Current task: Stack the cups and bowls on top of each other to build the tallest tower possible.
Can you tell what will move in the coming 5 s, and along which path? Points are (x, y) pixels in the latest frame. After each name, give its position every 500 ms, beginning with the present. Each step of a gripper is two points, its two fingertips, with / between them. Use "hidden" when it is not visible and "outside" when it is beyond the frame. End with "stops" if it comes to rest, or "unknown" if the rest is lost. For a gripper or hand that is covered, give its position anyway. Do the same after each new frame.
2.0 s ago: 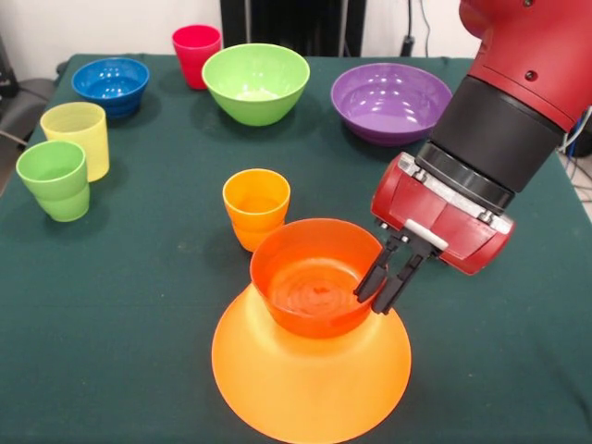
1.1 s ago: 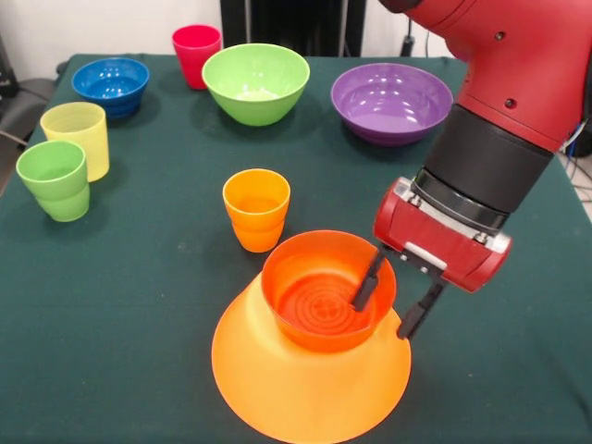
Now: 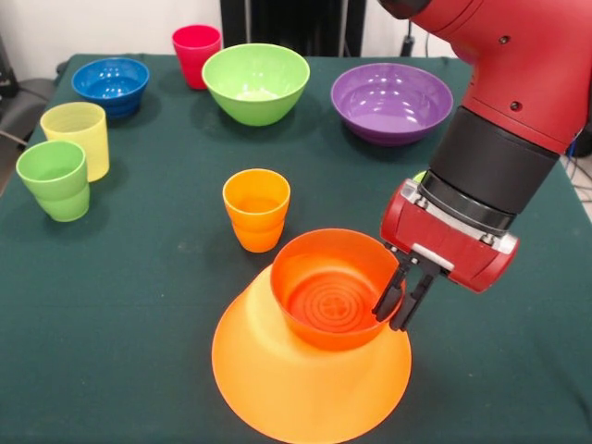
orange bowl: (338, 289) (341, 291) (337, 292) (321, 292) stops
gripper: (391, 325)/(391, 325) (395, 327)/(395, 327) (391, 329)/(391, 329) (378, 330)/(378, 330) (366, 330)/(366, 330) (366, 330)/(366, 330) (373, 332)/(360, 323) (391, 334)/(349, 306) (401, 328)/(356, 300) (424, 302)/(379, 274) (420, 259)/(376, 232)

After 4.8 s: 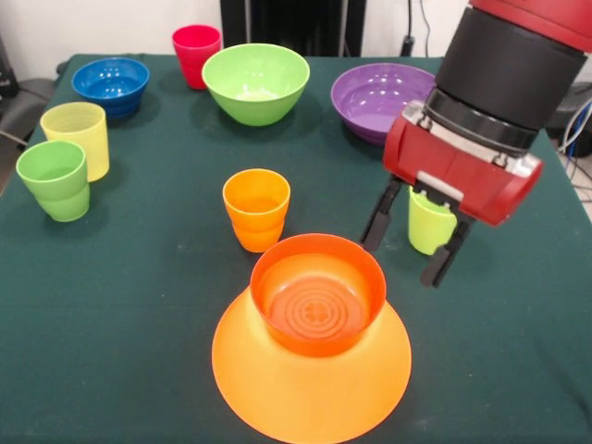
gripper: (424, 281)/(379, 254) (398, 225)/(357, 199) (307, 155)/(274, 130) (248, 97)/(222, 74) (262, 88)/(240, 67) (272, 109)/(252, 91) (267, 120)/(247, 103) (269, 119)/(249, 102) (269, 116)/(249, 99) (272, 112)/(251, 95) (280, 99)/(260, 83)

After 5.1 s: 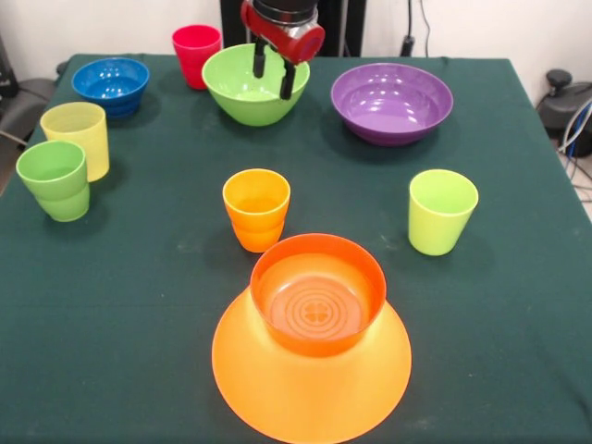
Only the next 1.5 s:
gripper: (282, 95)/(263, 79) (287, 100)/(269, 83) (286, 116)/(268, 100) (283, 116)/(265, 101)

